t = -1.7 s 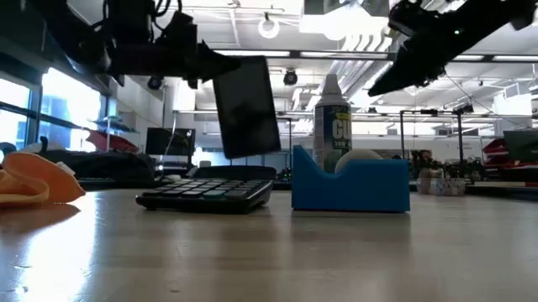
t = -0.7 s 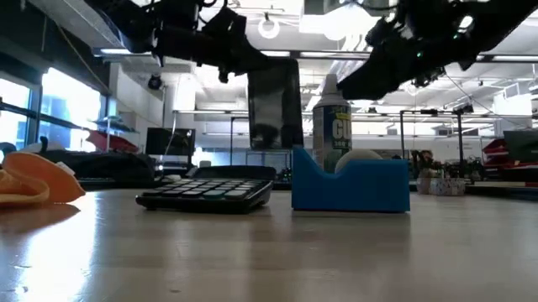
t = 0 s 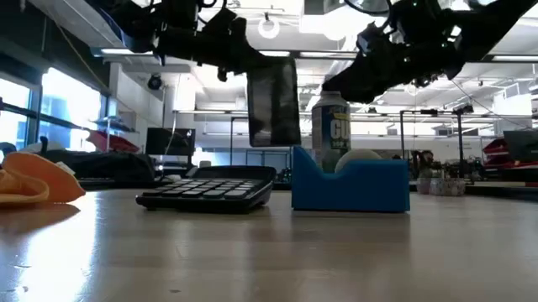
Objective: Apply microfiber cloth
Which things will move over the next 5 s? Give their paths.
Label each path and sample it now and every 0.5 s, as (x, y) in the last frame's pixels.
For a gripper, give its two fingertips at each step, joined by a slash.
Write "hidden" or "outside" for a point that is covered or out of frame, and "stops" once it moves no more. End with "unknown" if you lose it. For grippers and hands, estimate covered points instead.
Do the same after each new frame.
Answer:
black rectangular screen: (273, 102) (280, 104) (287, 105) (291, 105) (300, 107) (317, 107) (320, 105) (320, 104) (322, 102) (319, 99) (316, 96)
left gripper: (273, 62)/(267, 66) (282, 63)/(276, 67) (291, 64)/(285, 68) (294, 66)/(288, 70) (298, 71)/(291, 75) (312, 73)/(304, 77) (315, 70)/(308, 74) (316, 70)/(308, 73) (318, 67)/(309, 71) (314, 64)/(307, 68) (312, 61)/(305, 66)
right gripper: (321, 86)/(334, 95) (319, 84)/(333, 94) (317, 82)/(332, 93) (316, 79)/(332, 92) (314, 75)/(332, 90) (312, 71)/(332, 87) (314, 71)/(334, 87) (318, 74)/(338, 90) (316, 70)/(335, 86) (316, 65)/(335, 84) (315, 62)/(335, 82)

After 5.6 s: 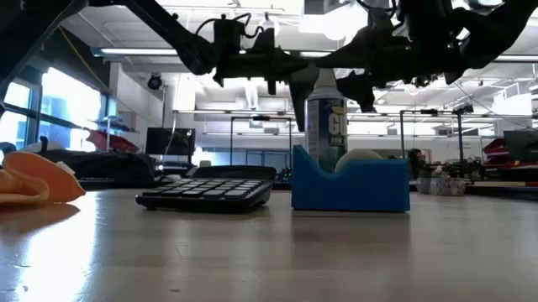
black rectangular screen: (315, 96) (315, 96) (315, 96) (314, 96) (311, 98) (308, 100) (307, 102) (303, 98) (298, 94) stops
aerosol spray can: (326, 134) (326, 134) (324, 134) (321, 134) (321, 134) (322, 134) (321, 133) (315, 134) (308, 134) stops
right gripper: (314, 63)/(335, 82) (315, 64)/(335, 82) (315, 63)/(333, 84) (314, 63)/(331, 86) (317, 60)/(332, 85) (319, 57)/(332, 84) (316, 59)/(331, 84) (304, 64)/(323, 85) (294, 65)/(316, 82) stops

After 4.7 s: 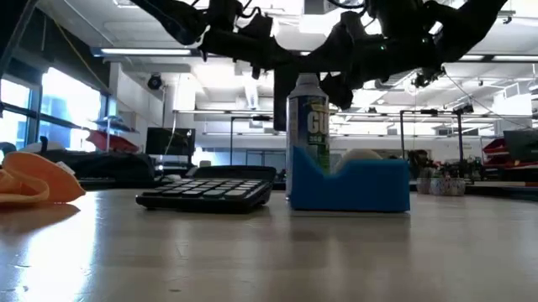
left gripper: (301, 60)/(294, 65) (302, 60)/(295, 64) (302, 51)/(296, 56) (303, 43)/(297, 48) (302, 45)/(296, 50) (301, 47)/(295, 52) (300, 48)/(294, 53) (299, 50)/(293, 55) (298, 51)/(293, 56) stops
right gripper: (294, 66)/(318, 83) (293, 68)/(317, 85) (290, 66)/(315, 82) (290, 64)/(315, 79) (292, 66)/(316, 82) (294, 69)/(317, 85) (294, 70)/(317, 86) (294, 71)/(317, 86) (292, 78)/(315, 89) stops

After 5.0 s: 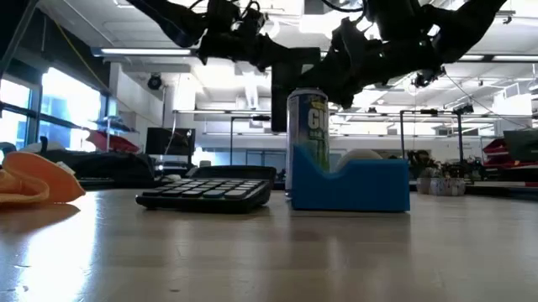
black rectangular screen: (296, 90) (296, 90) (296, 90) (296, 90) (296, 91) (296, 92) (295, 94) (301, 96) (310, 98) (312, 95) (314, 93)
left gripper: (297, 55)/(291, 60) (297, 55)/(291, 60) (297, 55)/(291, 60) (298, 55)/(292, 60) (298, 56)/(292, 61) (297, 57)/(291, 62) (295, 59)/(288, 64) (298, 61)/(291, 65) (305, 64)/(298, 68) (308, 61)/(300, 65) (308, 59)/(301, 63)

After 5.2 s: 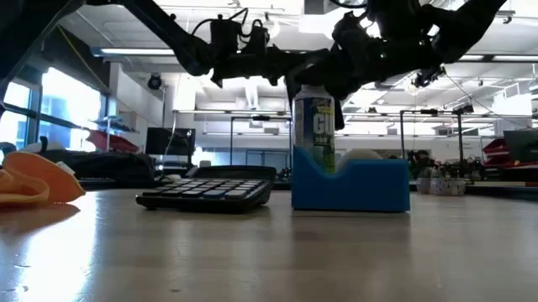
black rectangular screen: (314, 93) (314, 94) (313, 94) (313, 96) (312, 97) (311, 98) (310, 100) (306, 102) (305, 102) (305, 103) (306, 86)
right gripper: (294, 80)/(319, 88) (295, 83)/(320, 91) (296, 86)/(320, 92) (295, 86)/(320, 92) (295, 83)/(321, 91) (296, 80)/(321, 89) (296, 79)/(321, 88) (298, 82)/(322, 90) (298, 87)/(322, 92) (304, 91)/(328, 95) (305, 91)/(329, 95)

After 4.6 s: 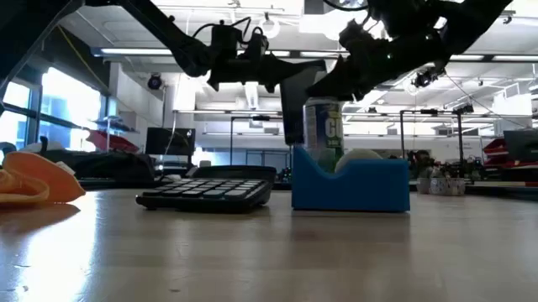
black rectangular screen: (305, 103) (306, 84) (306, 92) (300, 100) (293, 107) (289, 107) (284, 107) (284, 109) (286, 112) (286, 114) (294, 117)
left gripper: (303, 68)/(296, 72) (298, 53)/(292, 58) (299, 60)/(292, 64) (295, 68)/(288, 72) (290, 74)/(283, 78) (287, 75)/(280, 79) (284, 75)/(278, 79) (284, 77)/(277, 81) (285, 80)/(278, 84) (285, 82)/(278, 86) (292, 85)/(285, 89)
right gripper: (305, 91)/(329, 95) (305, 91)/(329, 95) (319, 78)/(336, 86) (322, 64)/(333, 74) (323, 54)/(328, 64) (323, 62)/(328, 68) (323, 71)/(329, 72) (322, 75)/(326, 73) (319, 75)/(323, 74) (315, 75)/(319, 76) (319, 75)/(324, 74)

